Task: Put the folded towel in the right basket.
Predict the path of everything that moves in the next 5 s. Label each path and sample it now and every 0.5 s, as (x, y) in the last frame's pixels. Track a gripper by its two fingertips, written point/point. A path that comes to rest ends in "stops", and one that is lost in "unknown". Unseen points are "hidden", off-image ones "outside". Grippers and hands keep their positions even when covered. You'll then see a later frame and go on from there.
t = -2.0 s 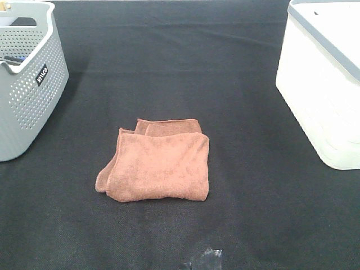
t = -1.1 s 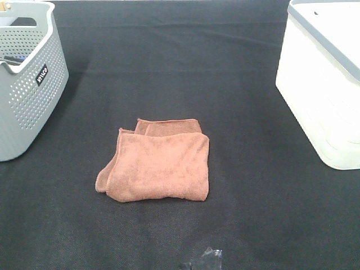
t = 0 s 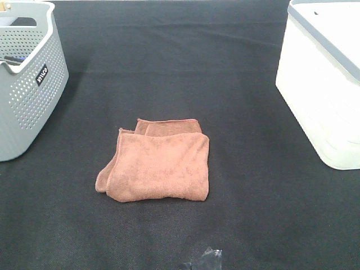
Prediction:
folded salmon towel: (158, 161) (158, 161) (158, 161) (158, 161) (158, 161) (158, 161) (158, 161) (158, 161) (157, 162) (154, 162) (154, 150)
black robot gripper: outside outside outside outside (297, 111)/(345, 129) (229, 127)/(270, 145) (219, 143)/(258, 159) (215, 141)/(252, 158) (205, 143)/(237, 158) (180, 155)/(197, 161) (163, 144)/(172, 144)

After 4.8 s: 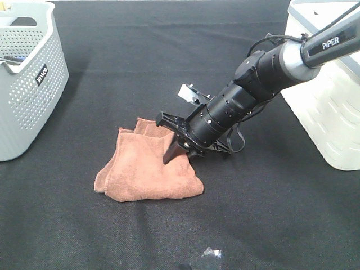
folded salmon towel: (152, 163) (157, 130) (198, 41) (299, 4) (356, 40) hidden (356, 51) hidden hidden hidden hidden
black robot gripper: (165, 163)/(174, 162) (161, 116)/(169, 116) outside outside outside outside outside outside outside outside outside

